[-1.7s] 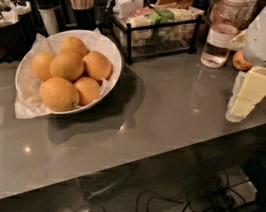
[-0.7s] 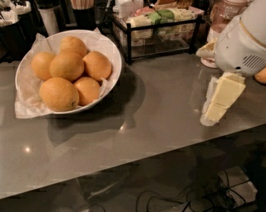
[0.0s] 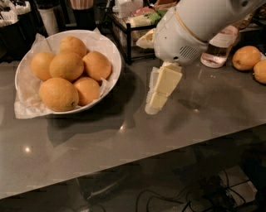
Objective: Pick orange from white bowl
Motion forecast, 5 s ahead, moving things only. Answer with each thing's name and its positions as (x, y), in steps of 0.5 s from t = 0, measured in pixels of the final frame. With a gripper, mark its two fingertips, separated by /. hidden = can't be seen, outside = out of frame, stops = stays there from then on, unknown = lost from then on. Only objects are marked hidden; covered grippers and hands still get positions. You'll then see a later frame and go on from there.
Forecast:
robot gripper: (151, 111)/(138, 43) (117, 104)/(104, 39) (98, 100)/(84, 35) (91, 95)/(75, 31) (88, 89)/(72, 25) (85, 81)/(70, 22) (82, 73)/(68, 18) (77, 64)/(69, 32) (77, 65)/(69, 34) (77, 72)/(67, 35) (76, 75)/(65, 40)

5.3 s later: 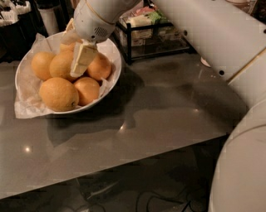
robot gripper: (75, 75)/(63, 41) (74, 77)/(60, 44) (74, 79)/(58, 48) (72, 81)/(55, 50) (71, 81)/(53, 51) (71, 81)/(53, 51) (71, 79)/(53, 53) (71, 79)/(54, 54) (72, 79)/(55, 54) (71, 79)/(55, 54) (69, 78)/(53, 50)

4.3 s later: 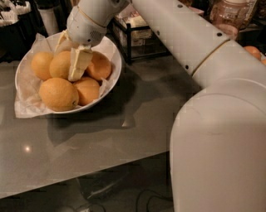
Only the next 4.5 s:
orange: (66, 66) (64, 64) (61, 63) (55, 65) (40, 73) (25, 82) (22, 84) (24, 82) (30, 75) (85, 57)
robot gripper: (72, 79)/(56, 55) (70, 78)/(53, 51) (67, 77)/(51, 48) (60, 81)/(43, 47) (47, 97)/(25, 51) (34, 112)/(6, 56) (31, 116)/(0, 56) (34, 114)/(1, 55) (38, 106)/(9, 44) (88, 84)/(75, 29)

